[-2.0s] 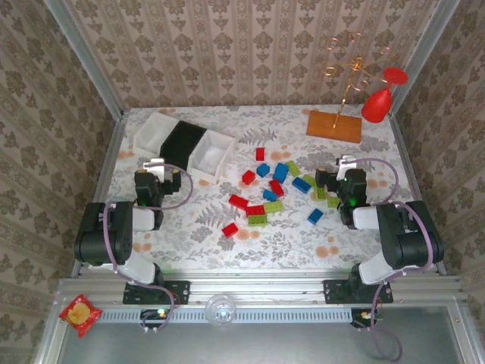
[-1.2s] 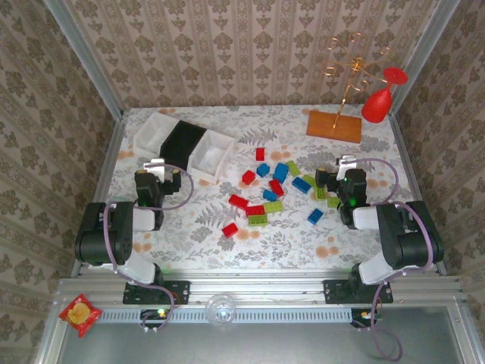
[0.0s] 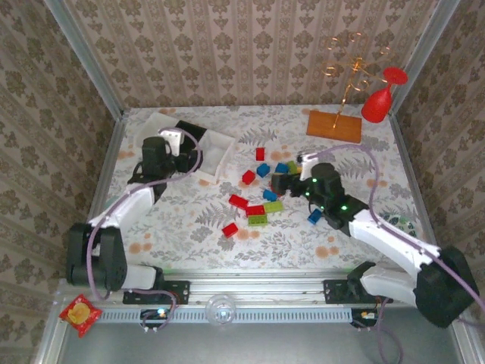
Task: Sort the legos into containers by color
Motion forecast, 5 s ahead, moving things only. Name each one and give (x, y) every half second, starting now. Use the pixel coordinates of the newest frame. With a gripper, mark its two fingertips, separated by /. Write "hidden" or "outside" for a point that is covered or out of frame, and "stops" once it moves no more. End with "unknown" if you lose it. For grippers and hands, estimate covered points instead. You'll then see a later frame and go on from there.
white and black three-bin tray: (184, 147) (184, 147) (185, 146) (198, 145) (205, 139) (204, 138) (203, 138) stops
robot's left gripper: (172, 148)/(197, 152) (184, 153)/(201, 156) (195, 148)/(204, 150) (211, 144)/(216, 145) (219, 135)/(225, 135) (211, 137)/(223, 137) (202, 134)/(219, 134) (194, 162)/(210, 161) stops
robot's right gripper: (275, 174)/(298, 170) (260, 192)/(281, 182) (261, 191)/(282, 182) (261, 191)/(283, 182) (267, 186)/(291, 178) (268, 183)/(292, 178) (265, 163)/(283, 161) (259, 154)/(273, 152) (258, 154)/(270, 152) (255, 153)/(268, 153) (254, 151)/(268, 151)

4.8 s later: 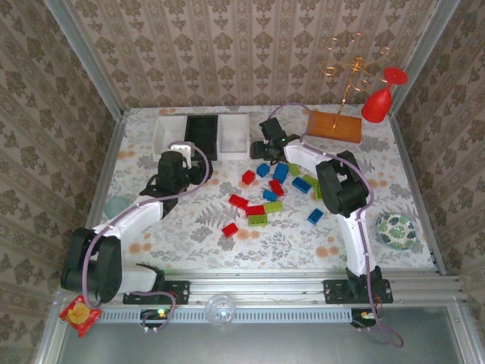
small red lego brick: hidden hidden hidden hidden (227, 134) (236, 127) stops
small red lego brick: (249, 177) (249, 177) (249, 177) (249, 177) (249, 177) (249, 177) (249, 177) hidden hidden (227, 140) (233, 139)
robot's left gripper: (191, 163)/(208, 163) (193, 163)/(210, 163) (188, 164)/(205, 163) (190, 166)/(206, 165) (184, 169)/(200, 167) (201, 173)/(217, 173) (240, 181)/(254, 188) (247, 175)/(256, 180) (249, 172)/(255, 176) (223, 139)/(230, 141) (219, 135)/(234, 138)
robot's right gripper: (255, 153)/(270, 153) (257, 151)/(270, 151) (266, 148)/(274, 147) (255, 136)/(262, 135) (226, 128)/(235, 127) (241, 141)/(256, 138) (279, 169)/(299, 166) (282, 181)/(302, 177) (282, 180)/(301, 176) (280, 181)/(300, 178) (282, 184)/(301, 181)

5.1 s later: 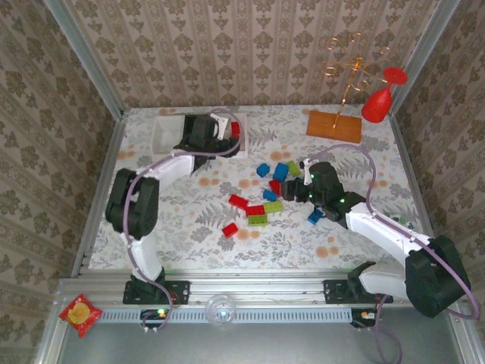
small blue lego brick: (263, 170) (263, 170) (263, 170) hidden hidden hidden hidden (171, 135) stops
robot's left gripper: (221, 139)/(237, 143) (253, 168)/(266, 178) (260, 166)/(269, 174) (257, 171)/(263, 175) (180, 136)/(188, 136) (166, 133)/(174, 132) (170, 132)/(186, 130) (252, 167)/(267, 173) (273, 172)/(288, 179) (275, 173)/(284, 179) (227, 157)/(237, 160)
robot's right gripper: (284, 186)/(304, 183) (301, 180)/(322, 179) (300, 180)/(322, 180) (297, 182)/(319, 180) (286, 188)/(307, 185) (286, 188)/(307, 184) (287, 188)/(307, 184) (300, 178)/(323, 176) (304, 179)/(327, 178) (304, 180)/(327, 179) (300, 182)/(322, 181)

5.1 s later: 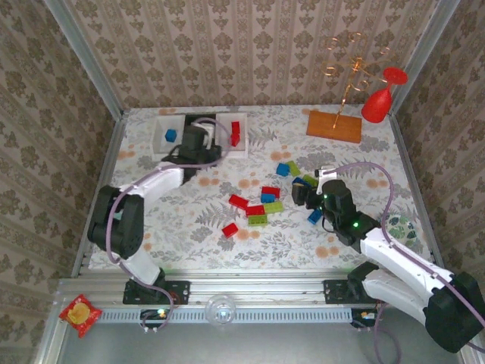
small blue lego brick: (283, 169) (283, 169) (283, 169) (283, 169) (283, 169) hidden hidden hidden (175, 143) stops
robot's left gripper: (207, 149)/(217, 150) (163, 143)/(175, 140) (176, 144)/(192, 141) (256, 167)/(271, 172) (274, 168)/(287, 174) (281, 164)/(291, 170) (256, 166)/(266, 170) (169, 138)/(181, 136) (163, 138)/(176, 134) (169, 138)/(185, 134) (238, 184)/(253, 189)
robot's right gripper: (297, 185)/(319, 182) (292, 185)/(314, 182) (291, 186)/(313, 183) (299, 179)/(321, 176) (299, 180)/(322, 178) (299, 180)/(322, 178) (299, 180)/(321, 178) (280, 191)/(301, 185) (279, 189)/(300, 183) (280, 189)/(301, 183) (292, 180)/(315, 176)

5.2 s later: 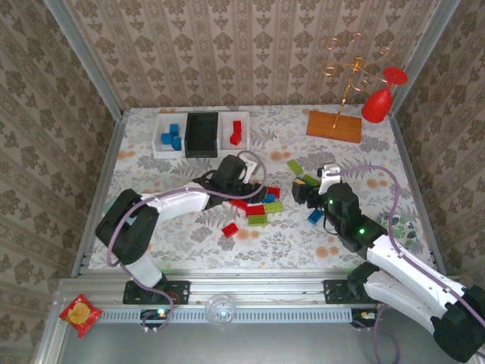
long blue lego brick: (301, 185) (301, 185) (302, 187) (293, 182) (285, 178) hidden hidden (172, 133) hidden hidden (172, 136)
robot's left gripper: (248, 184)/(264, 191) (282, 182)/(296, 195) (292, 181)/(306, 196) (298, 179)/(310, 192) (290, 177)/(300, 186) (224, 143)/(238, 145) (157, 134)/(172, 129) (160, 130)/(176, 125) (157, 124)/(176, 119) (213, 169)/(231, 171) (218, 172)/(236, 176)
robot's right gripper: (297, 180)/(321, 177) (325, 172)/(351, 176) (325, 164)/(351, 167) (324, 166)/(350, 169) (322, 168)/(348, 172) (304, 174)/(327, 174) (284, 181)/(307, 178) (284, 180)/(307, 176) (285, 180)/(308, 176) (291, 193)/(313, 192) (305, 212)/(326, 215)

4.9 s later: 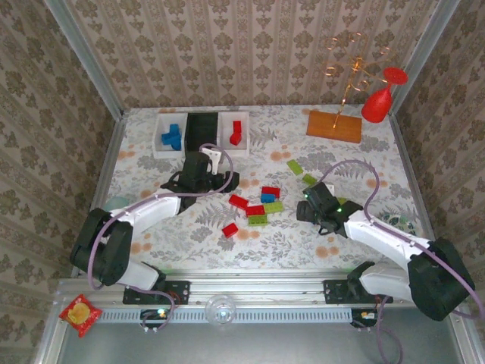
robot's left gripper: (218, 172)/(236, 176) (218, 172)/(236, 175) (216, 170)/(234, 174) (195, 173)/(214, 173) (162, 176)/(179, 169) (157, 180)/(174, 171) (163, 180)/(179, 172) (191, 189)/(208, 185) (203, 177)/(218, 175) (201, 173)/(209, 173) (153, 132)/(161, 130)
robot's right gripper: (304, 210)/(326, 213) (306, 212)/(322, 215) (307, 212)/(317, 213) (278, 186)/(285, 186) (212, 154)/(218, 154) (200, 167)/(207, 166) (199, 176)/(211, 174) (248, 155)/(262, 156) (262, 163)/(276, 165) (263, 168)/(281, 167) (253, 182)/(276, 175)

